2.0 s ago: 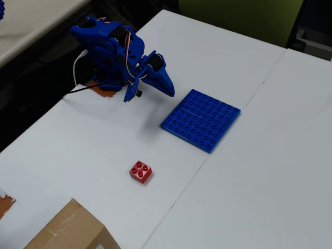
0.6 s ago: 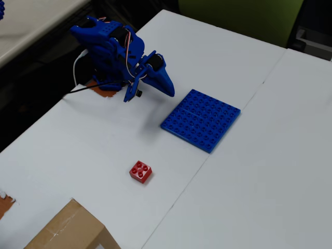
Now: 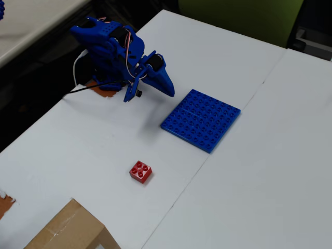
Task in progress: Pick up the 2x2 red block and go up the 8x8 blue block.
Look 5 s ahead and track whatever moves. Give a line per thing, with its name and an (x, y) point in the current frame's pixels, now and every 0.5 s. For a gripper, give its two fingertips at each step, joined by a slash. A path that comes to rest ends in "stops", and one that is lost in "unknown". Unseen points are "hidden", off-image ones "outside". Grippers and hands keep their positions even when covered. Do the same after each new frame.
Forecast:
red 2x2 block: (141, 172) (141, 172) (141, 172) (141, 172) (141, 172) (141, 172) (141, 172) (141, 172) (141, 172) (140, 171) (138, 157)
gripper: (171, 99)/(171, 99) (174, 99)/(175, 98) (171, 86)/(171, 86) (152, 95)/(152, 95) (145, 134)/(146, 133) (144, 158)/(151, 149) (134, 169)/(146, 153) (135, 177)/(149, 160) (136, 180)/(149, 164) (136, 180)/(144, 170) (135, 168)/(140, 157)

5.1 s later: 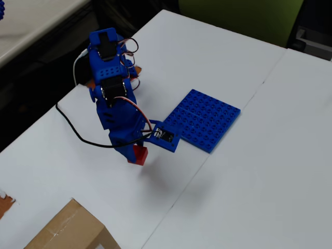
red 2x2 block: (137, 155) (153, 131) (175, 106) (185, 101) (195, 96) (202, 92) (202, 92) (200, 92) stops
gripper: (136, 162)/(141, 151) (155, 137)/(155, 127) (180, 108)/(175, 102) (201, 92)/(191, 88) (207, 93)/(197, 89) (209, 93)/(198, 89) (209, 93)/(198, 89) (207, 92)/(197, 88) stops

